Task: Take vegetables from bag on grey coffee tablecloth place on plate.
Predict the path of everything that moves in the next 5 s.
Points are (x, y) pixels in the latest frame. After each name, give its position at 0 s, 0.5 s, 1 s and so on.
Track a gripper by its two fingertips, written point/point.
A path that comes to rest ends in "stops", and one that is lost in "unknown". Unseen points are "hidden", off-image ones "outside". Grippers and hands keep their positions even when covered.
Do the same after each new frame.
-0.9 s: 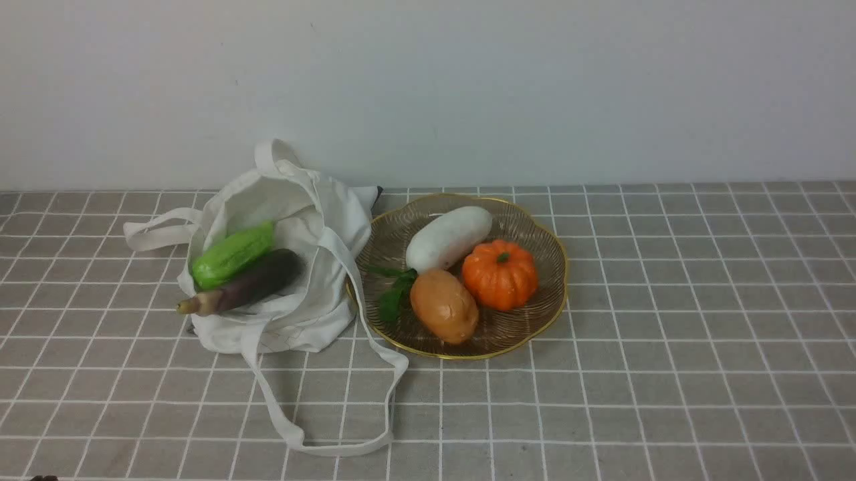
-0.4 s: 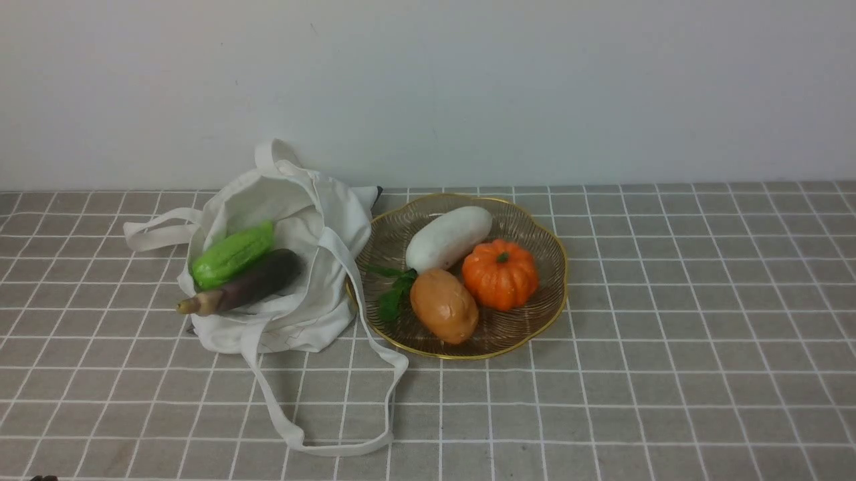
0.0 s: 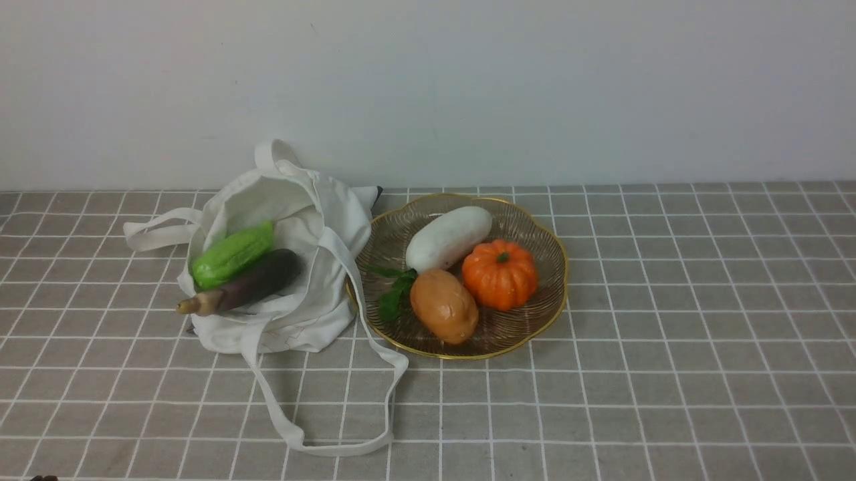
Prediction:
purple eggplant: (249, 283) (249, 283) (249, 283) (249, 283) (249, 283) (249, 283) (249, 283) (249, 284) (251, 286) (263, 280) (244, 265)
robot's left gripper: outside outside outside outside (115, 469)/(115, 469) (220, 333)/(220, 333) (240, 280)/(245, 282) (231, 274)/(261, 292) (251, 276)/(275, 292) (256, 273)/(275, 284) (233, 243)/(259, 253)

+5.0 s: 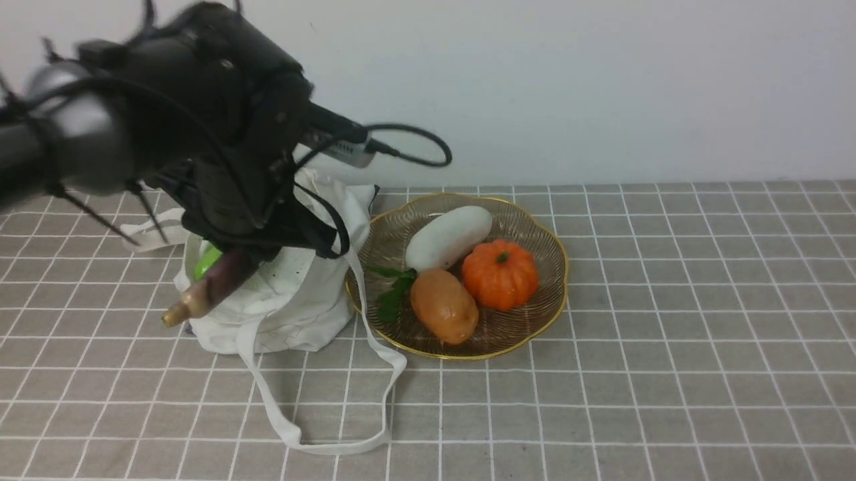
purple eggplant: (233, 267) (405, 237) (428, 249) (443, 260) (451, 263) stops
robot's left gripper: (234, 245)/(260, 255) (395, 226)/(419, 231) (429, 233)/(452, 243) (417, 179)/(466, 200) (263, 168)/(263, 168) (202, 353)/(202, 353) (178, 412)/(178, 412) (151, 432)/(151, 432) outside outside outside

